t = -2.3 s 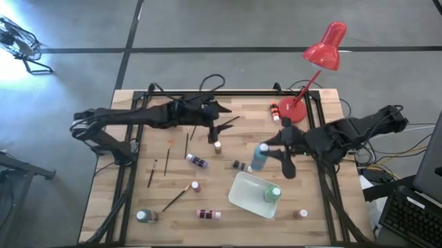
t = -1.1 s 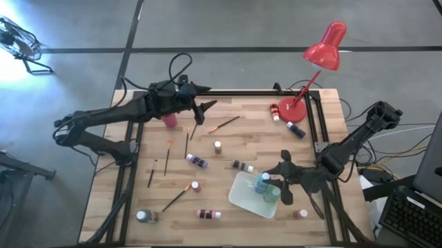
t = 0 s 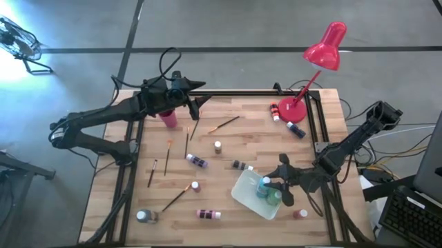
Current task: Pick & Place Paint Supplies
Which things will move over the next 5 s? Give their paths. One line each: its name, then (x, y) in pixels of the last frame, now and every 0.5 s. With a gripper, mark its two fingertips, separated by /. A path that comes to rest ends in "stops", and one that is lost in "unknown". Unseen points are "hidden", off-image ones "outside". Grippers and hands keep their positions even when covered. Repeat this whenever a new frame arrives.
robot's left gripper: (205, 83)/(212, 94) (205, 83)/(212, 94) (205, 83)/(212, 94) (204, 84)/(210, 96) (186, 112)/(190, 125) (168, 131)/(175, 143) (158, 129)/(168, 138) (144, 146)/(155, 152) (148, 146)/(156, 153) (150, 155)/(159, 159) (149, 158)/(158, 161)
robot's right gripper: (264, 184)/(264, 179) (264, 183)/(264, 178) (265, 185)/(264, 178) (266, 184)/(265, 174) (271, 167)/(272, 157) (271, 149)/(274, 140) (269, 144)/(272, 137) (269, 139)/(271, 133) stops

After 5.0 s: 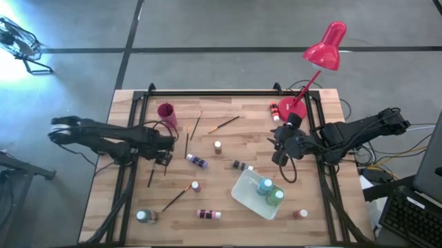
dark-tipped paintbrush: (152, 174) (152, 174) (152, 174) (154, 166) (158, 149) (162, 133) (165, 120) (165, 112) stops
robot's left gripper: (149, 158)/(157, 162) (150, 159)/(158, 163) (152, 159)/(160, 163) (155, 161)/(159, 163) (163, 158)/(163, 158) (182, 128)/(182, 128) (183, 97)/(183, 97) (171, 93)/(171, 93) (166, 93)/(166, 93) (164, 96)/(164, 96) (165, 101)/(165, 101)

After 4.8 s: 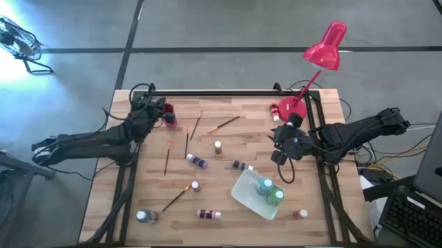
robot's left gripper: (164, 98)/(164, 98) (165, 103)/(165, 103) (165, 103)/(168, 104) (164, 99)/(169, 101) (170, 99)/(174, 102) (179, 127)/(183, 131) (195, 137)/(196, 142) (199, 139)/(201, 145) (183, 149)/(186, 155) (165, 147)/(170, 150) (161, 144)/(166, 145)

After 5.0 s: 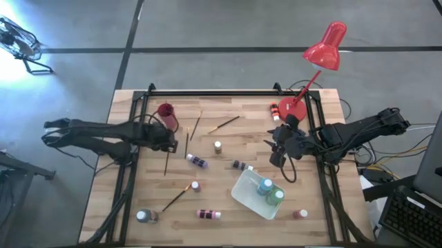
orange-tipped paintbrush: (167, 158) (167, 158) (167, 158) (167, 158) (168, 158) (170, 151) (169, 119) (167, 98) (165, 100) (166, 105) (167, 112)
robot's left gripper: (161, 144)/(166, 145) (164, 141)/(170, 142) (166, 142)/(174, 143) (166, 143)/(172, 144) (167, 145)/(167, 145) (178, 137)/(178, 137) (176, 95)/(176, 95) (163, 80)/(163, 80) (165, 85)/(165, 85) (166, 93)/(166, 93) (167, 100)/(167, 100)

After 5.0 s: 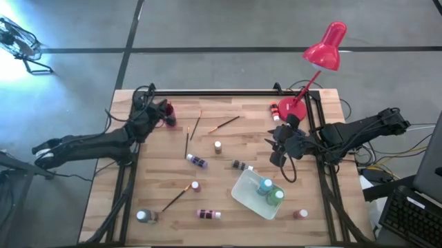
small gold paint bottle: (218, 147) (218, 147) (218, 147) (218, 147) (218, 147) (218, 147) (218, 147) (219, 147) (226, 147) (232, 147) (234, 146)
robot's left gripper: (167, 100)/(167, 100) (168, 102)/(170, 103) (167, 97)/(172, 100) (171, 80)/(176, 84) (190, 82)/(194, 86) (206, 100)/(209, 105) (209, 115)/(211, 120) (207, 123)/(209, 128) (211, 126)/(213, 131) (210, 130)/(211, 135) (211, 134)/(211, 134)

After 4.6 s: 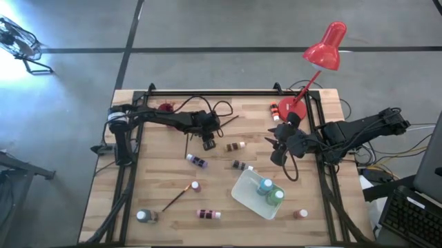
orange-tipped paintbrush: (224, 125) (226, 126) (228, 113) (233, 121) (239, 131) (244, 135) (249, 138) (254, 138) (268, 128) (269, 132) (261, 138)
robot's left gripper: (210, 130)/(211, 134) (211, 134)/(211, 134) (208, 118)/(208, 118) (199, 114)/(199, 114) (217, 122)/(217, 122) (236, 127)/(236, 127) (236, 126)/(236, 126) (236, 127)/(236, 126) (229, 122)/(229, 126) (234, 123)/(235, 128) (236, 123)/(236, 129)
robot's right gripper: (265, 138)/(268, 131) (265, 138)/(268, 131) (265, 138)/(268, 132) (264, 137)/(267, 129) (261, 140)/(262, 132) (261, 146)/(261, 139) (253, 150)/(255, 141) (253, 143)/(253, 142) (268, 131)/(268, 131) (267, 134)/(267, 134) (255, 138)/(255, 138)

